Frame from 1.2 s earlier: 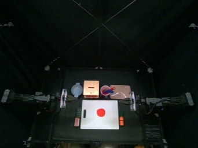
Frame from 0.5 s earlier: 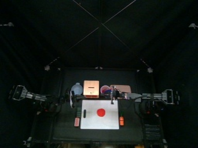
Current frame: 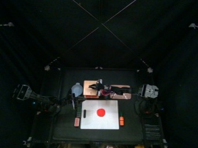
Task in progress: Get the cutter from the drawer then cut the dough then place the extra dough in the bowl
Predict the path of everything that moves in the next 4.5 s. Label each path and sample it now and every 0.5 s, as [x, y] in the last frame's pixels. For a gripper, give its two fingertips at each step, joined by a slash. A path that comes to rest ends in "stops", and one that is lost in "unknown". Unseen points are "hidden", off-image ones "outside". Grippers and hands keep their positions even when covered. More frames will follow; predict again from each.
left gripper: [87, 99]/[87, 99] [87, 99]/[87, 99] [88, 101]/[88, 102] [92, 101]/[91, 102] [92, 97]/[90, 99] [93, 97]/[91, 98] [93, 97]/[92, 98] [93, 98]/[92, 99] [93, 99]/[92, 100] [93, 100]/[92, 101]

